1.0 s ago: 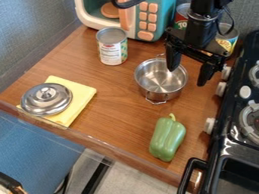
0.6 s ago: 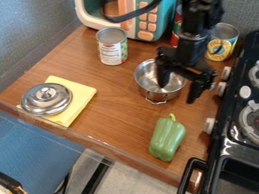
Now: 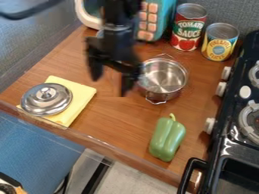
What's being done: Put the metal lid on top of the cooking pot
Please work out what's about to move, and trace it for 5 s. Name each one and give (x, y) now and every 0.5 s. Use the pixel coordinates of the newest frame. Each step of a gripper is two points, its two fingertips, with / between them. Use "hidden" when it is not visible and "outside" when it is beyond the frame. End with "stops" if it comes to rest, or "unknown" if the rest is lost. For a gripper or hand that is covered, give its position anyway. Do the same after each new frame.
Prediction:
round metal lid: (47, 99) (47, 99) (47, 99) (46, 99) (48, 94) (55, 87) (62, 80) (129, 55) (170, 60) (167, 68) (165, 73)
black robot gripper: (95, 80)/(123, 94) (49, 85)/(77, 93) (23, 94)/(51, 100) (26, 99)/(52, 104) (34, 92)/(55, 96) (44, 83)/(60, 86) (55, 75)/(64, 77) (122, 51)/(130, 52) (163, 57)/(173, 59) (161, 65)/(170, 66) (159, 69)/(168, 70)

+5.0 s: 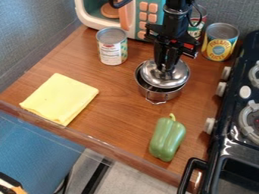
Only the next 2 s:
round metal lid: (165, 73) (164, 75) (162, 77) stops
black robot gripper: (159, 69)/(168, 70) (158, 71)/(167, 74) (156, 76)/(165, 78) (152, 69)/(172, 78) (152, 55)/(178, 67)

